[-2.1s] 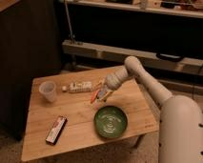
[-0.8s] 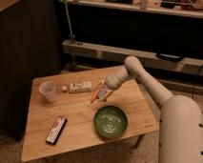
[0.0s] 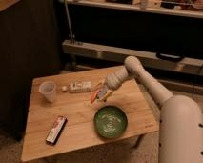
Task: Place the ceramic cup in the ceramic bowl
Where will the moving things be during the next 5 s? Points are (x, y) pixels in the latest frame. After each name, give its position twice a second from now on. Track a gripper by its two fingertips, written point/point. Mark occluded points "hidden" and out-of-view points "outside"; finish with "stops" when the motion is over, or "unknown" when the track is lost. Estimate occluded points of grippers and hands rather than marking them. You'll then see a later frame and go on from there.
robot's right gripper: (97, 101)/(90, 90) (97, 98)/(90, 86) (93, 86)/(86, 75) (91, 87)/(83, 75) (85, 86)/(77, 74) (74, 88)/(63, 78) (72, 90)/(60, 82) (72, 89)/(61, 81) (67, 83)/(56, 75) (66, 81)/(53, 73) (61, 84)/(48, 78)

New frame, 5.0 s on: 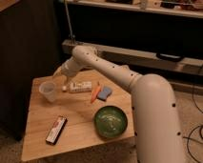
translucent white cup: (48, 91) (48, 91) (48, 91) (47, 91) (52, 92) (70, 91) (87, 100) (101, 105) (116, 104) (113, 108) (111, 112)
robot's right gripper: (61, 84)/(48, 78) (56, 89)/(43, 84) (58, 90)/(49, 87) (51, 94)/(50, 93) (58, 90)/(57, 90) (79, 94)/(78, 93) (95, 106)/(94, 105) (110, 107)/(109, 106) (122, 109)/(121, 108) (121, 113)/(117, 109) (123, 119)/(107, 107)

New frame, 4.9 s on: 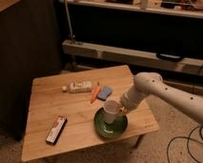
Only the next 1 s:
translucent white cup: (111, 111) (111, 114) (113, 116)
robot's right gripper: (122, 118)/(109, 108) (124, 119)/(105, 106) (124, 120)/(105, 106)

